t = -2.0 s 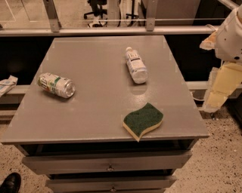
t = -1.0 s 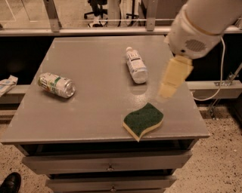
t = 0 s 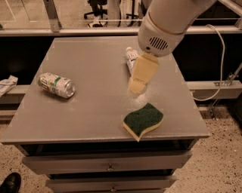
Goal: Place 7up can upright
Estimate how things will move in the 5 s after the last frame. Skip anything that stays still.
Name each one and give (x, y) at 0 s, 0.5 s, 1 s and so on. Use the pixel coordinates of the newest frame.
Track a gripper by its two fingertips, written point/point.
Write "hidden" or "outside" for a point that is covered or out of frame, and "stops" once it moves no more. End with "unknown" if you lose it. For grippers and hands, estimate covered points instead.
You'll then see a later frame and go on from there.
silver and green 7up can: (56, 85) (56, 85) (56, 85) (56, 85) (56, 85) (56, 85) (56, 85) (57, 85) (57, 84) (59, 83) (62, 76)
robot gripper with yellow fingers: (133, 95)/(142, 39) (123, 93)/(133, 40) (93, 90)/(108, 41) (66, 86)/(85, 43) (51, 87)/(78, 47) (41, 91)/(73, 53) (36, 94)/(68, 58) (35, 96)/(64, 63) (41, 93)/(60, 70) (46, 90)/(58, 74) (47, 83)/(60, 67)

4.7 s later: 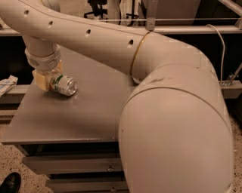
silver and green 7up can: (59, 83) (63, 73) (62, 65) (58, 57) (54, 49) (54, 49) (52, 49) (51, 55) (52, 63) (53, 70) (52, 72)
robot gripper with yellow fingers: (47, 90)/(59, 74) (48, 80)/(60, 64) (45, 69)/(57, 53) (41, 58)/(51, 42) (36, 47)/(45, 31) (36, 47)/(46, 30) (35, 48)/(46, 30) (35, 56)/(46, 36) (37, 64)/(48, 45) (38, 69)/(49, 52) (38, 70)/(48, 54)

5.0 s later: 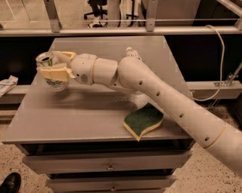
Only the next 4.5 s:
silver and green 7up can: (52, 72) (60, 69) (63, 69) (62, 71) (62, 74) (63, 78) (64, 82) (64, 85) (66, 86) (67, 86)
robot gripper with yellow fingers: (38, 70)/(48, 54) (44, 69)/(54, 51) (47, 69)/(56, 51) (47, 70)/(57, 52) (47, 73)/(57, 55) (48, 76)/(58, 59) (48, 80)/(59, 63) (49, 83)/(61, 67) (54, 93)/(75, 65) (57, 103)/(88, 63)

